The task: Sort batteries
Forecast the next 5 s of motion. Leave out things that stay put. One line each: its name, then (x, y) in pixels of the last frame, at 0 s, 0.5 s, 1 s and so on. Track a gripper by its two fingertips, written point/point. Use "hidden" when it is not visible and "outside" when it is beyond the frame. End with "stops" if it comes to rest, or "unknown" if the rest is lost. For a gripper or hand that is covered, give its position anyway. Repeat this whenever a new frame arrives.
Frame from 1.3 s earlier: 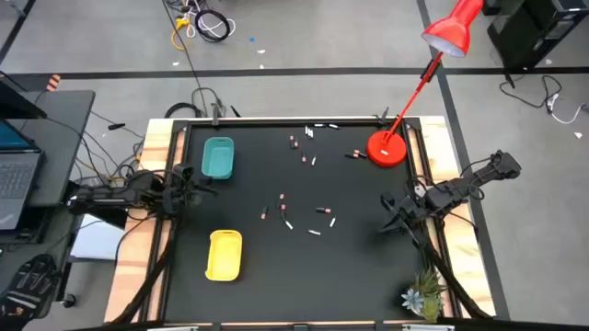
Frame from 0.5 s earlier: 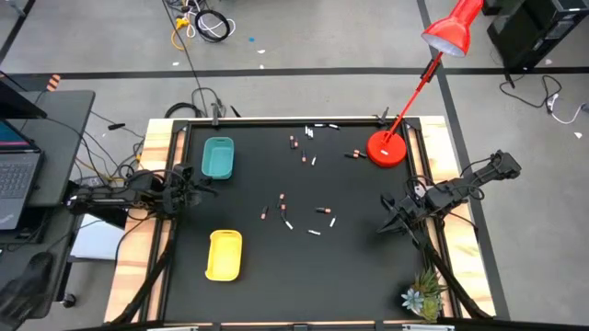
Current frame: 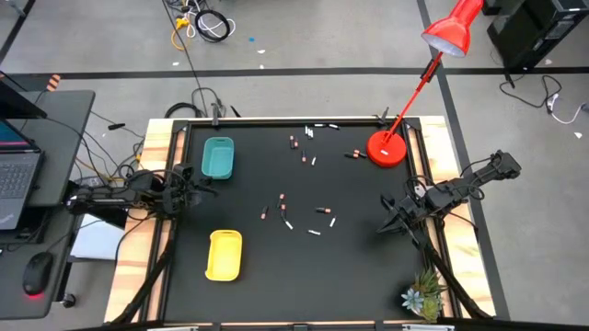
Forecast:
robot's left gripper: (219, 195)/(214, 197) (219, 195)/(214, 197) (219, 195)/(214, 197) (216, 157)/(214, 158) (212, 153)/(213, 156) (197, 144)/(193, 145) (193, 137)/(190, 137) (192, 135)/(189, 135) (194, 138)/(191, 138) (192, 128)/(191, 129) (226, 138)/(227, 142)
robot's right gripper: (377, 234)/(376, 233) (377, 234)/(376, 233) (377, 234)/(376, 233) (377, 234)/(376, 233) (377, 234)/(376, 233) (371, 221)/(371, 219) (385, 163)/(384, 163) (382, 159)/(381, 159) (382, 156)/(382, 156) (382, 144)/(382, 144) (337, 155)/(337, 155)

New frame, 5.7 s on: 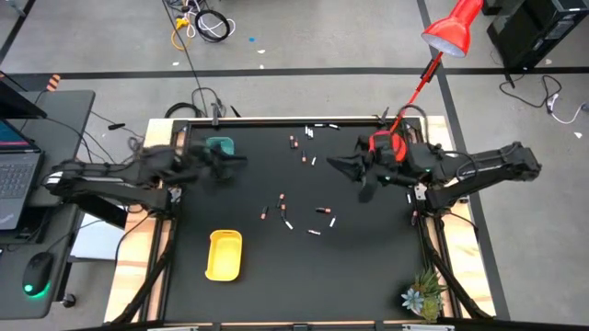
robot's left gripper: (250, 160)/(249, 164) (266, 201)/(268, 203) (265, 213)/(272, 219) (258, 206)/(267, 212) (261, 209)/(270, 215) (267, 216)/(269, 217) (258, 212)/(259, 213) (245, 214)/(246, 215) (217, 265)/(219, 267) (222, 259)/(224, 261) (222, 248)/(230, 255)
robot's right gripper: (326, 158)/(326, 157) (322, 172)/(322, 171) (328, 184)/(330, 173) (326, 185)/(329, 170) (325, 183)/(328, 169) (325, 182)/(327, 169) (326, 177)/(329, 165) (326, 177)/(329, 165) (325, 167)/(329, 156) stops

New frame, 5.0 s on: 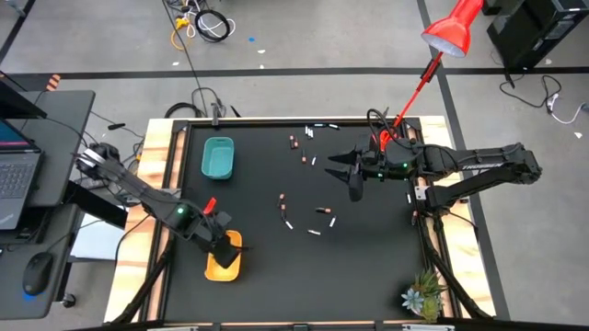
black and copper battery: (280, 200) (280, 200) hidden hidden hidden hidden hidden hidden (225, 271) stops
robot's left gripper: (222, 248)/(230, 255) (255, 203)/(262, 208) (276, 199)/(283, 202) (277, 194)/(285, 199) (280, 198)/(281, 199) (275, 185)/(277, 186) (236, 233)/(237, 235) (220, 257)/(222, 261) (235, 252)/(239, 260) (267, 210)/(273, 214) (281, 210)/(289, 211)
robot's right gripper: (325, 170)/(328, 159) (325, 171)/(328, 161) (325, 172)/(327, 164) (325, 171)/(327, 164) (326, 171)/(328, 164) (328, 169)/(330, 162) (329, 165)/(332, 158) (326, 166)/(328, 160) (327, 197)/(328, 189) stops

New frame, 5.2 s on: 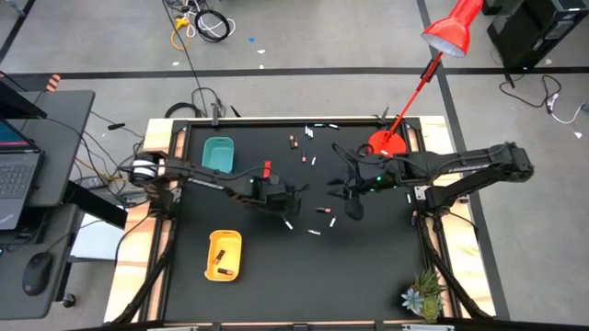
black and copper battery: (283, 212) (283, 212) hidden hidden hidden hidden hidden (233, 266) stops
robot's left gripper: (278, 206)/(287, 207) (282, 208)/(290, 210) (279, 211)/(284, 213) (278, 210)/(280, 211) (266, 217)/(267, 219) (218, 261)/(219, 263) (213, 256)/(218, 262) (233, 256)/(237, 264) (284, 212)/(285, 218) (289, 219)/(287, 226) (289, 222)/(287, 228)
robot's right gripper: (327, 193)/(328, 184) (334, 186)/(334, 177) (337, 184)/(338, 175) (338, 181)/(339, 172) (338, 175)/(340, 166) (335, 159)/(338, 151) (328, 165)/(331, 158) (328, 164)/(331, 158) (323, 175)/(325, 168) (336, 180)/(339, 174) (337, 183)/(340, 177)

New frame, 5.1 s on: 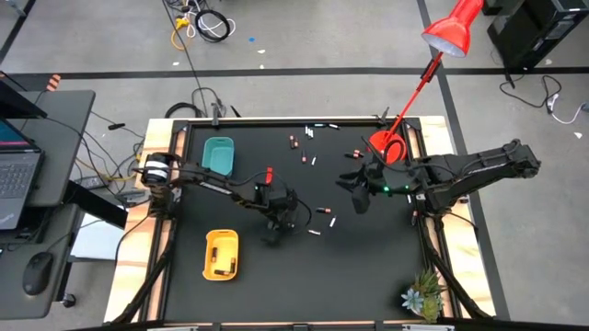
small silver battery: (314, 233) (314, 233) (314, 233) (314, 233) (314, 233) (314, 233) (314, 233) (313, 232) (308, 213) (305, 194) (303, 194)
robot's left gripper: (288, 222)/(286, 226) (284, 216)/(284, 217) (241, 175)/(241, 176) (214, 162)/(216, 163) (246, 157)/(251, 164) (297, 222)/(296, 231) (320, 225)/(319, 234) (309, 230)/(308, 232) (300, 218)/(300, 219) (272, 185)/(272, 185) (290, 179)/(293, 184)

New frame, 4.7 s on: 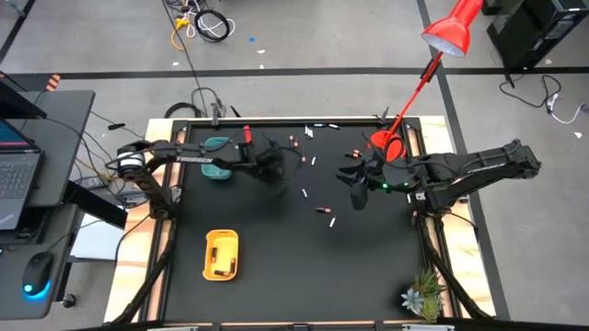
small silver battery: (332, 222) (332, 222) (332, 222) hidden hidden hidden hidden hidden (301, 175) (300, 177) hidden
robot's left gripper: (281, 179)/(283, 181) (289, 186)/(292, 191) (277, 192)/(281, 198) (256, 189)/(258, 192) (248, 186)/(251, 189) (254, 186)/(256, 188) (263, 184)/(265, 187) (296, 183)/(299, 190) (309, 175)/(313, 183) (309, 178)/(310, 179) (241, 157)/(242, 158)
robot's right gripper: (337, 176)/(340, 170) (335, 209)/(337, 202) (338, 232)/(336, 225) (333, 229)/(331, 222) (334, 227)/(331, 221) (332, 225)/(331, 224) (317, 213)/(317, 212) (300, 173)/(300, 172) (300, 177)/(300, 176) (301, 185)/(303, 179) (319, 168)/(322, 161)

